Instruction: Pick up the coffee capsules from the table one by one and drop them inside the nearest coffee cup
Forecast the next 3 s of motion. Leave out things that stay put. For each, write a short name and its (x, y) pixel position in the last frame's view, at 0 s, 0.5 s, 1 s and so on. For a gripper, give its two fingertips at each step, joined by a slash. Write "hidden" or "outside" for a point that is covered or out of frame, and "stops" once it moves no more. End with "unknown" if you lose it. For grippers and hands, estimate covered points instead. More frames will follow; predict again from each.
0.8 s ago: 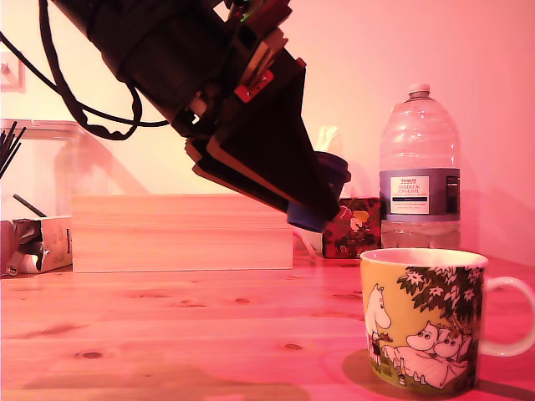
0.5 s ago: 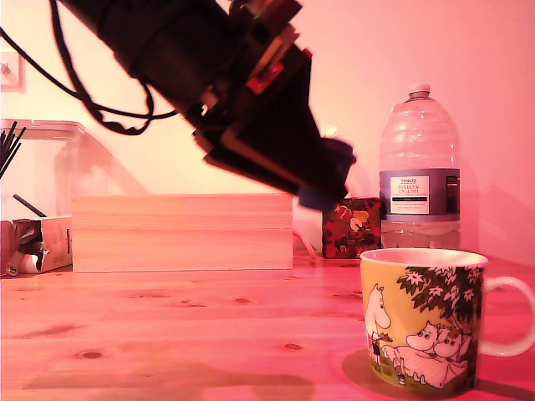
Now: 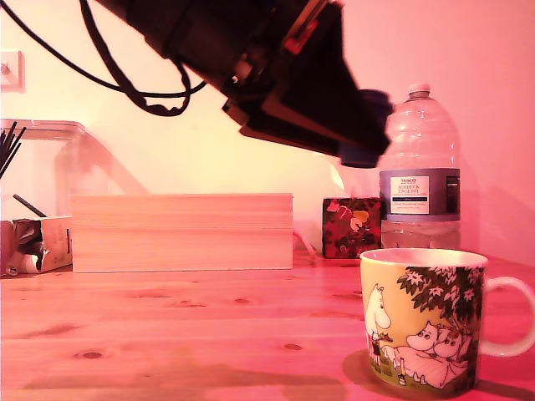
blue coffee capsule: (365, 129) (415, 144) (418, 170) (422, 197) (424, 241) (425, 297) (425, 297)
black robot gripper: (385, 152)/(358, 157) (434, 160)/(406, 165) (437, 190)/(409, 192) (440, 220)/(412, 219) (422, 218)/(400, 218) (390, 195)/(380, 197) (264, 135)/(258, 134)

